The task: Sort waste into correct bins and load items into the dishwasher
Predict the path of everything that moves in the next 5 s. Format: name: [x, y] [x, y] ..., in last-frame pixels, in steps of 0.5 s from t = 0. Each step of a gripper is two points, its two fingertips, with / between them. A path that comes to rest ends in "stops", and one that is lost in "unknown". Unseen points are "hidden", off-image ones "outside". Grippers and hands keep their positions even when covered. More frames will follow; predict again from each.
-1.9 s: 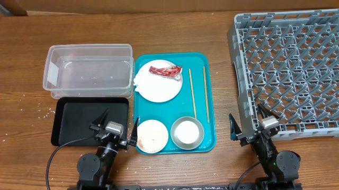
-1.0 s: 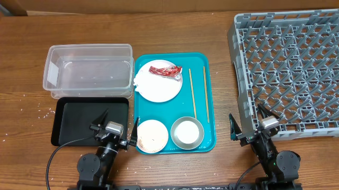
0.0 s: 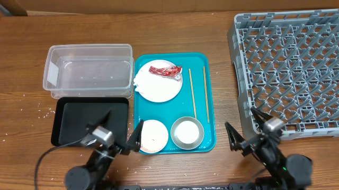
white cup: [188, 132] [188, 132] [188, 132] [188, 132] [184, 119] [177, 97] [179, 98] [192, 96] [252, 96] [274, 104] [272, 105]
robot's left gripper: [114, 106]/[142, 120] [108, 100]/[137, 105] [147, 114]/[166, 116] [172, 126]/[181, 128] [171, 113]/[171, 113] [166, 96]/[166, 96] [168, 96]/[168, 96] [165, 100]/[172, 98] [156, 103]/[170, 102] [153, 105]/[169, 104] [152, 107]/[168, 105]
robot's right gripper: [226, 122]/[250, 108] [233, 109]/[259, 101] [227, 104]/[250, 101] [226, 106]/[249, 105] [226, 105]/[249, 104] [198, 104]/[205, 92] [184, 111]/[186, 97] [196, 105]/[201, 98] [280, 98]/[297, 108] [272, 99]/[290, 109] [272, 93]/[291, 107]

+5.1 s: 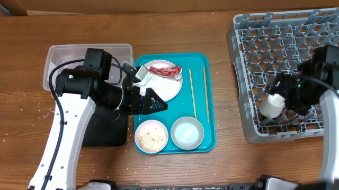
small pink bowl: [151, 136] [151, 136] [151, 136] [136, 119] [113, 112] [101, 108] [102, 106] [113, 106] [133, 113] [151, 125] [152, 126]
rice leftovers: [152, 139] [152, 139] [152, 139] [137, 122] [106, 121] [99, 124] stops
robot's left gripper: [151, 109]/[167, 107] [144, 130]/[166, 129] [156, 126]/[167, 122] [160, 124]/[160, 124] [110, 102]/[110, 102] [101, 101]/[101, 101] [100, 99]/[100, 99] [110, 96]/[110, 96] [146, 114]/[146, 114] [154, 126]/[169, 124] [143, 81]/[160, 80]
robot's right gripper: [265, 91]/[284, 104] [222, 101]/[241, 103] [215, 103]/[235, 105] [216, 105]/[235, 106] [216, 106]/[236, 107] [216, 106]/[236, 108] [216, 106]/[236, 107] [216, 106]/[236, 107] [216, 104]/[236, 106] stops

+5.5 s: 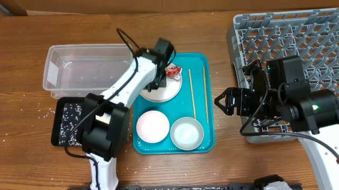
red foil wrapper: [166, 72] [166, 72] [167, 72] [156, 69] [133, 68] [101, 86] stops
robot's left gripper: [149, 85]/[149, 85] [108, 66]/[116, 64] [157, 67]/[170, 64] [164, 79]/[164, 79] [117, 61]/[117, 61] [104, 70]/[131, 66] [98, 91]/[134, 90] [78, 88]/[115, 88] [101, 111]/[130, 115] [105, 112]/[133, 115] [105, 112]/[133, 115]
robot's right gripper: [216, 102]/[237, 104] [216, 102]/[236, 103] [217, 101]/[237, 103] [217, 101]/[237, 103] [217, 101]/[237, 103] [229, 83]/[257, 89] [233, 77]/[262, 84] [233, 77]/[262, 84] [233, 77]/[262, 84] [233, 77]/[262, 84] [197, 86]/[222, 88]

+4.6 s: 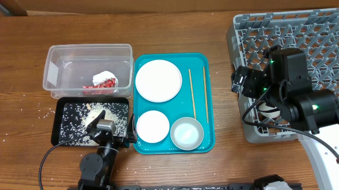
wooden chopstick: [192, 93] [192, 93] [192, 93] [220, 84] [256, 75] [255, 91] hidden hidden hidden [253, 96] hidden
wooden chopstick: [206, 94] [206, 94] [206, 94] [206, 94] [206, 94] [206, 94] [206, 94] [216, 73] [241, 51] [251, 91] hidden
robot's right gripper: [233, 77]/[262, 84] [192, 91]/[213, 92] [193, 101]/[196, 101] [208, 79]/[209, 79] [256, 66]/[256, 66] [203, 89]/[218, 87] [203, 104]/[210, 104] [208, 107]/[208, 107] [254, 58]/[254, 58] [234, 74]/[250, 73] [199, 120]/[210, 118]

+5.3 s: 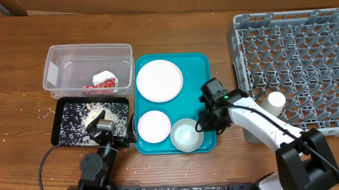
small pink bowl: [154, 127] [152, 127] [152, 127] [152, 127] [152, 127] [152, 127] [152, 127] [152, 127] [154, 133] [212, 62] [269, 26]
grey bowl: [187, 135] [185, 136] [192, 125] [223, 85] [282, 44] [272, 62] hidden [258, 85] [258, 85] hidden [258, 85]
robot's right gripper: [204, 127]/[207, 127] [197, 123]/[207, 121] [202, 133]/[202, 133] [240, 72]/[240, 72] [294, 56]/[294, 56] [286, 70]/[286, 70] [259, 85]/[269, 83] [178, 104]/[192, 102] [169, 134]/[170, 134] [224, 76]/[224, 76] [287, 40]/[288, 40]

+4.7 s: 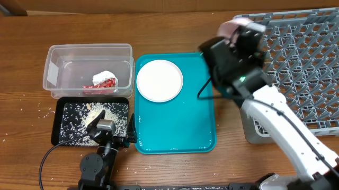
small pink bowl: [236, 32] [270, 34] [263, 48] [252, 57] [252, 57] [252, 57] [252, 57] [252, 57] hidden [252, 57] [252, 57]
pale pink plate: [160, 81] [160, 81] [160, 81] [160, 81] [165, 85] [208, 58] [291, 27] [289, 44] [289, 63] stops
robot's right gripper: [261, 47]/[261, 47] [286, 47]/[286, 47] [250, 59]/[265, 56] [174, 82]/[190, 81] [186, 96]/[188, 97] [251, 42]/[251, 42] [315, 43]/[315, 43] [299, 48]/[313, 48] [238, 56]/[265, 55] [194, 103]/[223, 97] [236, 104]/[269, 90]

